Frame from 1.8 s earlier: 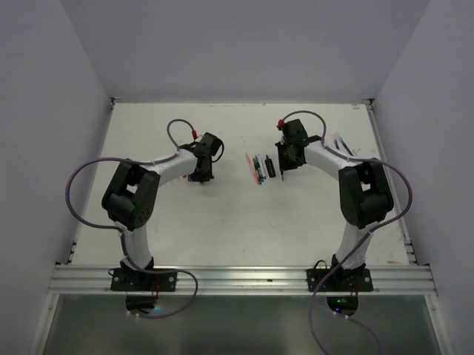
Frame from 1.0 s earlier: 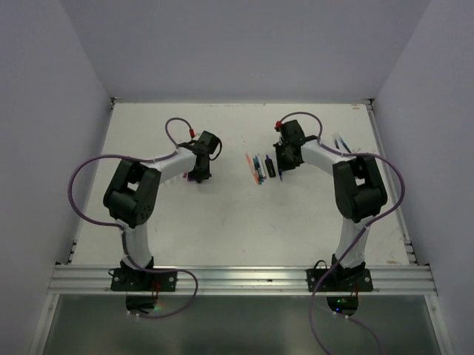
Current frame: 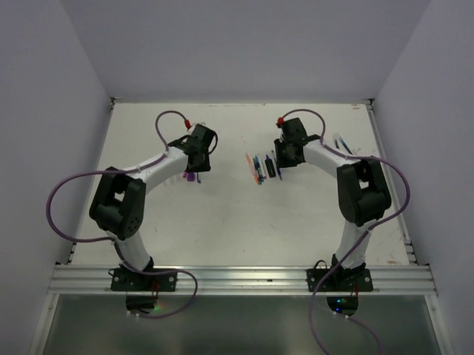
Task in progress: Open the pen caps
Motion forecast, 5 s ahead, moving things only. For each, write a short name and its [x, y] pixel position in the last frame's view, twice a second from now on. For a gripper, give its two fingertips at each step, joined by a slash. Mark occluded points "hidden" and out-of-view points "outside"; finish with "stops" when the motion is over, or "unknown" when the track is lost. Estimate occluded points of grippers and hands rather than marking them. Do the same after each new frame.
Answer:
slim dark pen: [338, 150] [338, 150] [338, 150] [335, 150] [328, 150] [321, 150] [278, 158] [254, 188] [251, 187] [247, 188] [243, 190]
clear pen cap: [335, 138] hidden hidden [332, 138] [327, 138] [322, 137] [273, 143] [246, 174] [243, 172] [242, 172] [239, 175]
clear pen cap: [338, 136] hidden hidden hidden hidden hidden [355, 135] stops
robot's left gripper: [196, 169]/[203, 168] [218, 160]/[226, 160] [224, 166]/[232, 167] [227, 166]/[236, 167] [229, 168]/[237, 169] [227, 167]/[236, 168] [234, 169]/[242, 169] [233, 167]/[244, 167] [232, 169]/[243, 168] [241, 170]/[244, 170] [242, 172]/[242, 172]
robot's right gripper: [278, 166]/[282, 166] [325, 150]/[333, 152] [331, 154]/[343, 157] [336, 154]/[347, 159] [337, 154]/[340, 155] [325, 154]/[325, 154] [270, 168]/[270, 168] [255, 192]/[255, 192] [253, 191]/[253, 191] [249, 191]/[250, 191] [244, 191]/[249, 189]

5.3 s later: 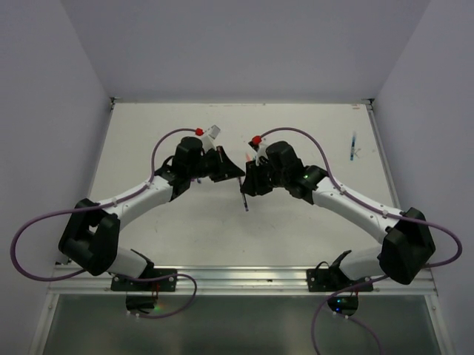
slim dark pen: [243, 192] [242, 192] [247, 202] [276, 169] [287, 156] [286, 154] [284, 155] [283, 159] [281, 162] stops
clear pen cap: [239, 176] [237, 175] [216, 166] [208, 177] [203, 179] [201, 178] [200, 178] [198, 178] [198, 178] [198, 178] hidden
robot's left gripper: [243, 173]/[243, 173] [241, 172]/[242, 172] [219, 161]/[220, 161] [208, 179]/[208, 179] [202, 178]/[203, 177] [199, 178]/[202, 178] [198, 178]/[204, 177] [198, 172]/[205, 171] [198, 161]/[206, 160] [208, 162]/[216, 161] [233, 171]/[240, 170]
robot's right gripper: [241, 190]/[246, 188] [239, 191]/[240, 191] [242, 201]/[243, 201] [279, 158]/[279, 158] [288, 153]/[289, 153] [284, 152]/[285, 152] [282, 153]/[283, 153] [281, 158]/[282, 158] [279, 160]/[283, 160] [298, 144]/[307, 145] [338, 144]/[351, 149]

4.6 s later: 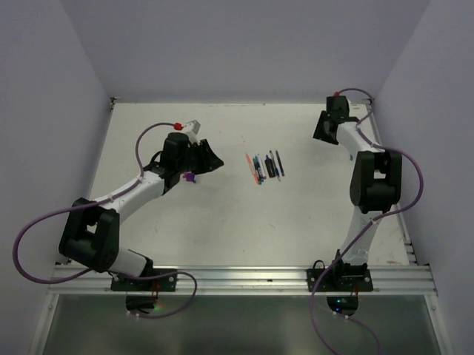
light blue pen: [353, 146] [354, 147] [354, 147] [355, 149] [356, 149] [357, 148] [358, 148] [330, 155] [276, 168] [257, 177] [247, 182]
clear pen cap: hidden hidden hidden hidden hidden hidden hidden hidden [267, 155] [250, 162] [240, 167]
robot's left gripper: [215, 164]/[222, 163] [235, 173]/[241, 173] [236, 175]/[242, 175] [237, 177]/[243, 177] [237, 178]/[244, 178] [238, 180]/[244, 180] [238, 180]/[244, 180] [237, 179]/[244, 179] [232, 164]/[240, 163] [230, 162]/[238, 159] [234, 167]/[242, 163]
robot's right gripper: [318, 138]/[329, 141] [340, 146]/[353, 151] [345, 147]/[358, 152] [346, 150]/[359, 155] [350, 146]/[365, 152] [353, 149]/[368, 155] [352, 150]/[359, 153] [343, 158]/[343, 158] [275, 169]/[275, 169] [254, 186]/[255, 186] [248, 186]/[249, 185]

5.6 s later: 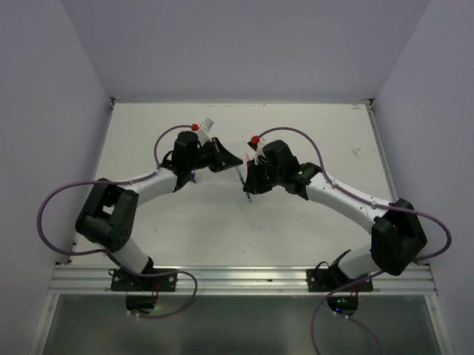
light blue pen: [244, 183] [240, 185] [244, 199] [280, 163] [286, 162] stops
clear pen cap: [238, 168] [235, 168] [223, 155] [210, 166] [204, 176] [201, 177] stops
robot's left gripper: [241, 162]/[242, 162] [241, 163]/[241, 163] [226, 143]/[226, 143] [211, 164]/[211, 164] [206, 171]/[207, 171] [202, 172]/[202, 172] [199, 177]/[200, 177] [203, 175]/[203, 175] [202, 176]/[205, 176] [201, 174]/[207, 174] [201, 167]/[210, 166]
robot's right gripper: [244, 188]/[246, 188] [239, 183]/[239, 182] [238, 202]/[238, 202] [279, 155]/[280, 154] [286, 155]/[287, 155] [284, 158]/[285, 158] [278, 158]/[287, 157] [279, 154]/[289, 153] [280, 157]/[290, 156] stops

